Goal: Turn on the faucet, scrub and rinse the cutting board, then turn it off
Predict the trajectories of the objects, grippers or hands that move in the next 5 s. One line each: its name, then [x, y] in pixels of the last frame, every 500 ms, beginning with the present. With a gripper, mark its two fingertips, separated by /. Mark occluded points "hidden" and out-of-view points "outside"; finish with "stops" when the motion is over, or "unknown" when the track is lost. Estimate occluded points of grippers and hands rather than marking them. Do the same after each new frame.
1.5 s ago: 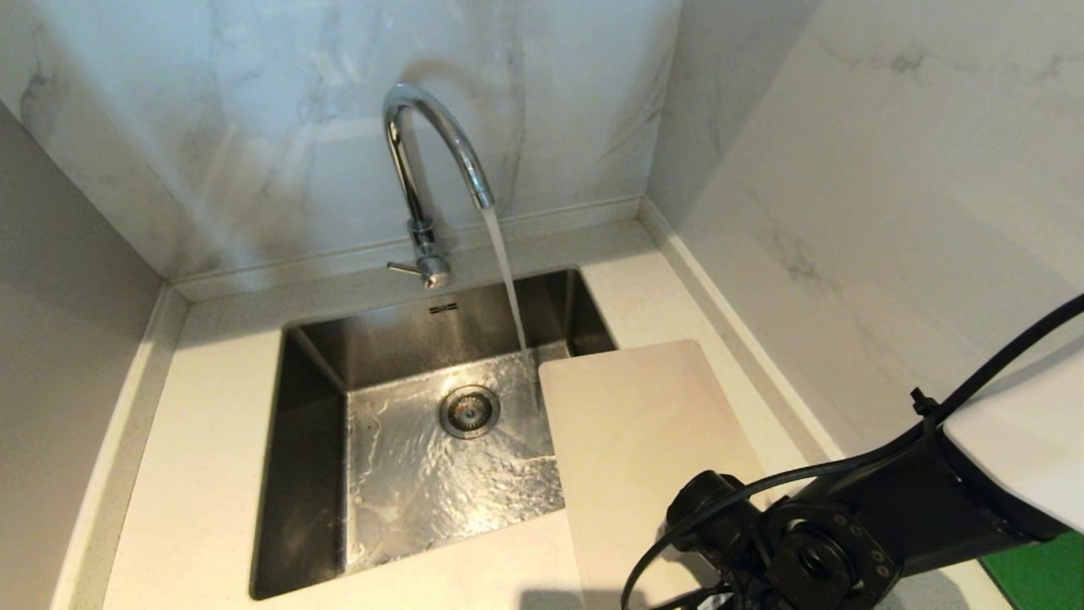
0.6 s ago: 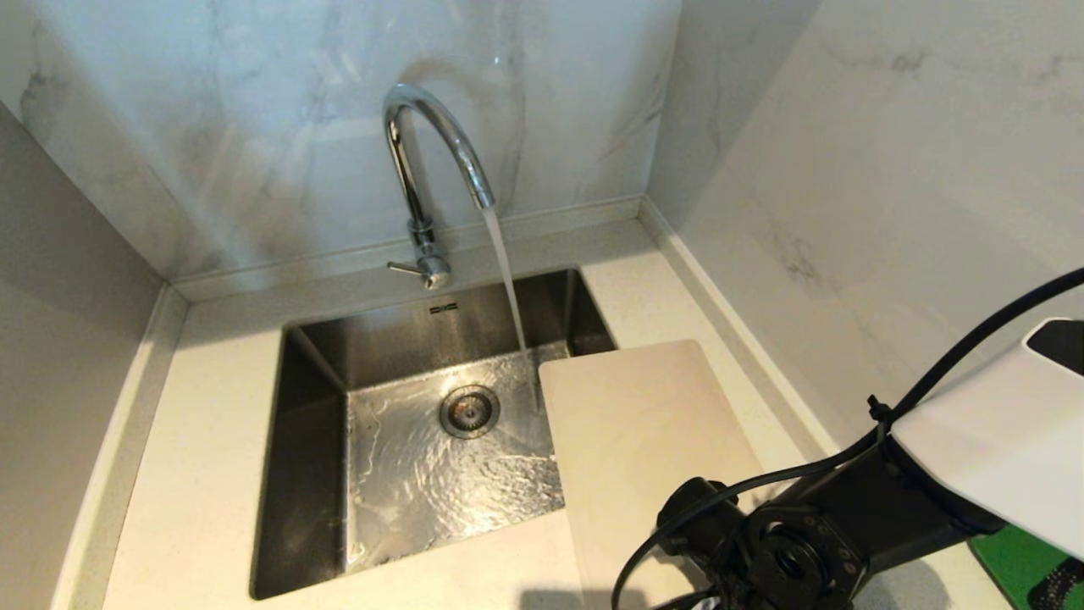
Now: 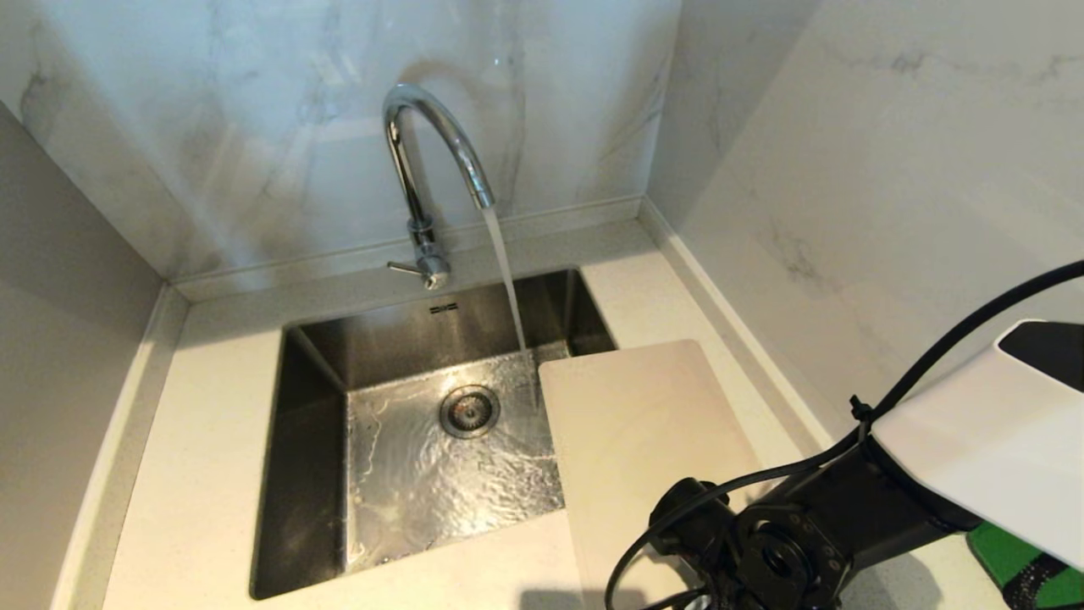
beige cutting board: [664, 488] [664, 488] [664, 488] [664, 488] [664, 486] [633, 490] [633, 489] [630, 487] [602, 497] [617, 492] [651, 478]
robot's right gripper: outside outside outside outside outside outside outside outside outside outside [743, 577]/[757, 594]

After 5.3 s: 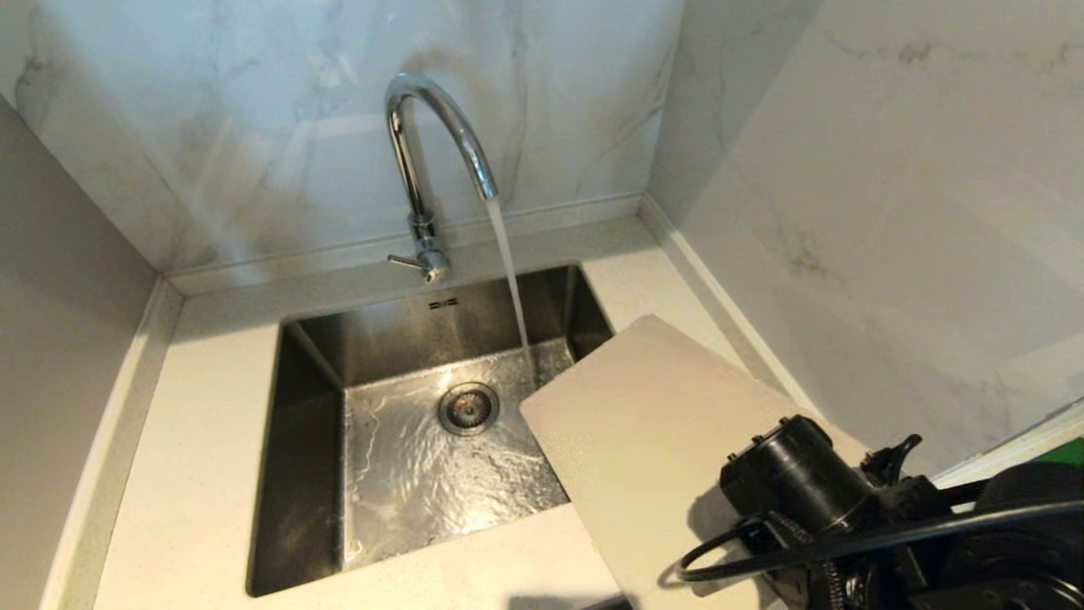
beige cutting board: [686, 463] [713, 453] [733, 432] [740, 377] [727, 332] [696, 340] [686, 381] [708, 398] [712, 367] [708, 317] [691, 266]
robot's right gripper: [770, 556]/[783, 573] [803, 503]/[814, 516] [813, 447]/[821, 458] [816, 403]/[824, 415] [815, 343]/[823, 355] [770, 329]/[778, 339] [771, 377]/[782, 386] [795, 386]/[806, 392] [798, 346]/[809, 349] [790, 300]/[800, 303] [770, 255]/[779, 258]

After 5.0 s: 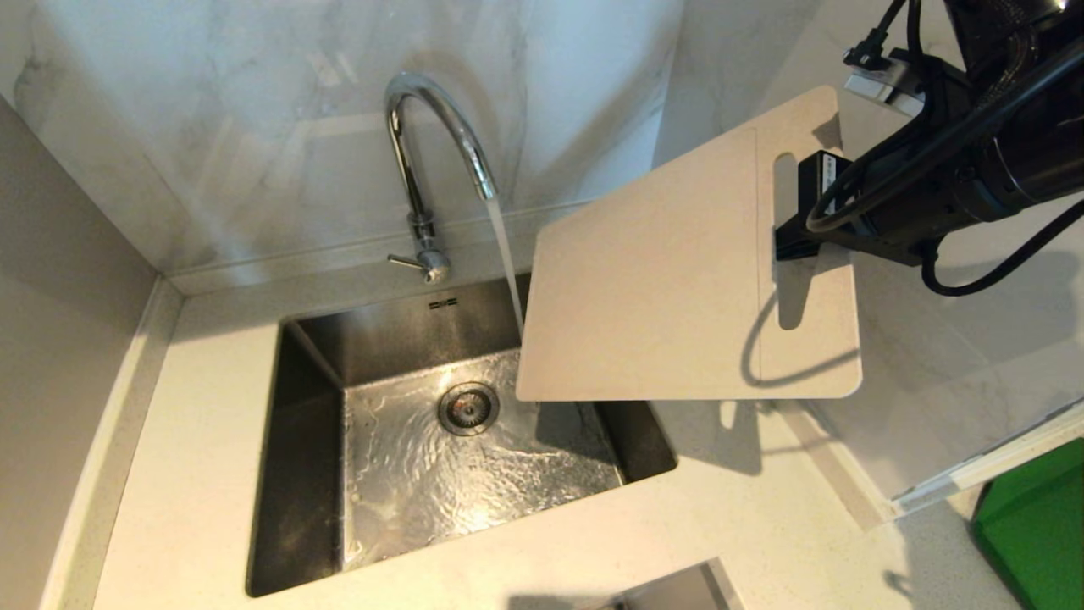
beige cutting board: [691, 266] [654, 265] [615, 288] [567, 321] [559, 327] [558, 323] [566, 316] [571, 306] [576, 300] [574, 326] [526, 394]
robot's right gripper: [770, 255]/[779, 258] [738, 247]/[746, 250] [698, 262]/[705, 265] [651, 290]/[659, 292] [625, 312]/[633, 314] [629, 300]/[636, 302] [639, 294]/[646, 296] [641, 285]/[648, 287] [649, 282]/[656, 284] [648, 299]/[655, 301] [609, 352]/[618, 353]

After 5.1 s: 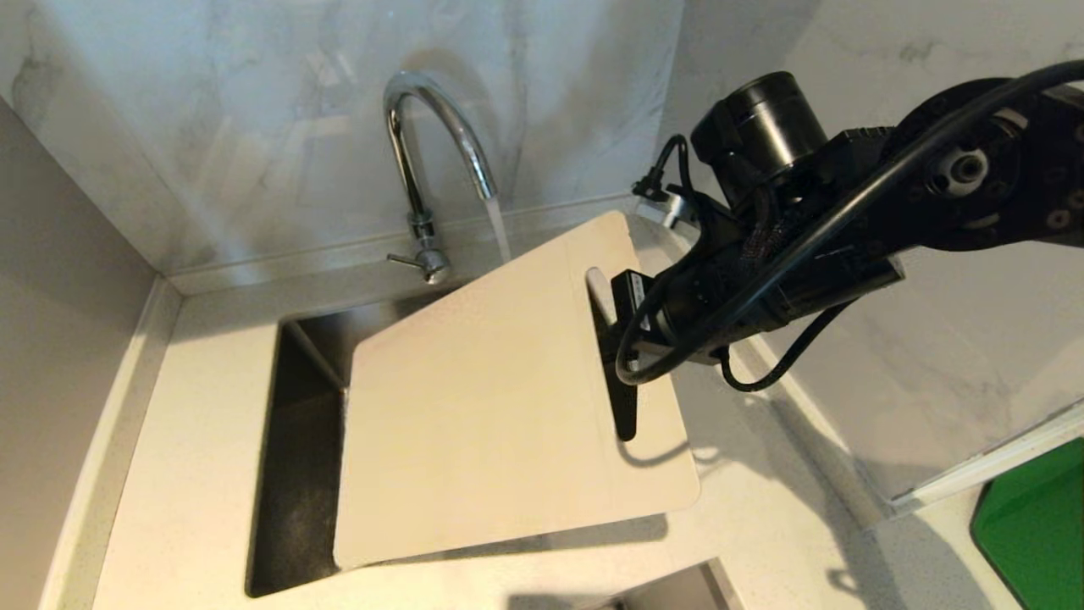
beige cutting board: [513, 412] [470, 417] [476, 422] [475, 422] [473, 419] [481, 409] [482, 407] [489, 401] [505, 394] [506, 388] [507, 380]
yellow and green sponge: hidden hidden hidden hidden [107, 330] [308, 317] [349, 332] [381, 338] [401, 337] [364, 346] [329, 370]
robot's left gripper: outside outside outside outside [136, 323]/[139, 322] [315, 314]/[317, 313] [361, 325]/[364, 325] [390, 344]/[393, 344] [403, 330]/[406, 330] [362, 339]/[365, 338] [327, 370]/[330, 370]
robot's right gripper: [595, 356]/[603, 358] [560, 356]/[570, 358] [560, 361]/[569, 362] [560, 363]/[569, 364] [557, 360]/[566, 361] [558, 356]/[568, 357] [560, 351]/[569, 352] [562, 349]/[571, 351] [569, 346]/[578, 348] [570, 338]/[579, 340] [577, 330]/[585, 332]

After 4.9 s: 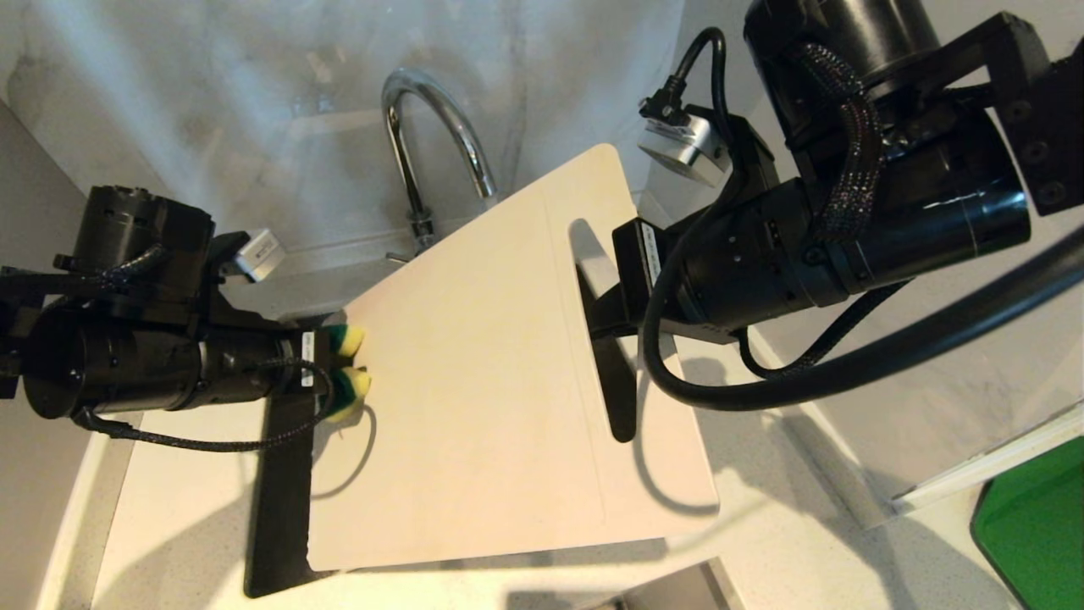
yellow and green sponge: [340, 371] [298, 367] [279, 333] [310, 330] [359, 400] [332, 448] [264, 467] [265, 447] [332, 389] [370, 396] [359, 429]
robot's left gripper: [338, 365]/[341, 365] [292, 365]/[295, 364] [277, 329]/[280, 328] [307, 293]/[310, 293] [368, 419]/[372, 419] [324, 450]/[327, 451] [253, 457]/[256, 457] [242, 441]/[245, 440] [315, 371]/[318, 371] [397, 380]/[400, 380] [344, 441]/[347, 441]

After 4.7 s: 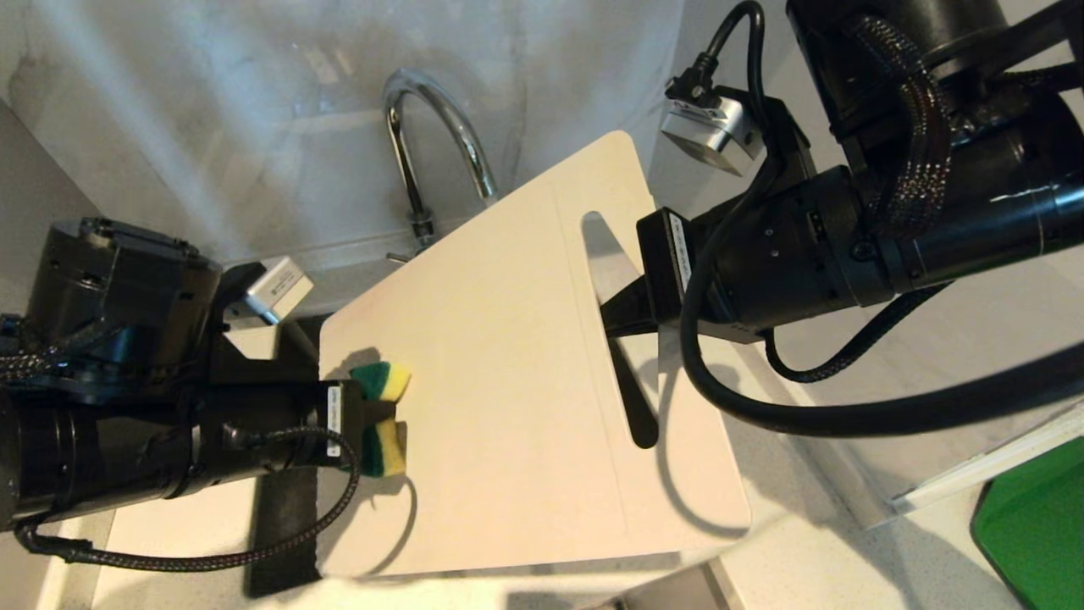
beige cutting board: [525, 376] [519, 350] [512, 324] [509, 321] [508, 333] [507, 340] [509, 329] [512, 319] [512, 322] [510, 346] [516, 392]
yellow and green sponge: [379, 419] [342, 438] [305, 457] [321, 443] [372, 408] [405, 388] [366, 431] [327, 475] [293, 468] [274, 405] [307, 306]
robot's left gripper: [382, 413]/[385, 413] [313, 452]/[316, 452] [293, 455]/[295, 455] [289, 448]/[292, 448] [317, 353]/[320, 353] [427, 394]/[431, 394] [392, 481]/[395, 482] [327, 480]/[330, 480] [288, 491]/[291, 491] [269, 397]/[272, 397] [314, 295]/[317, 293]
robot's right gripper: [589, 327]/[598, 329] [588, 309]/[597, 311] [588, 286]/[597, 289] [600, 262]/[608, 265] [591, 291]/[600, 294] [593, 294]/[602, 297] [592, 289]/[600, 291] [596, 280]/[604, 282] [602, 274]/[611, 277] [604, 298]/[612, 301] [587, 335]/[596, 337]

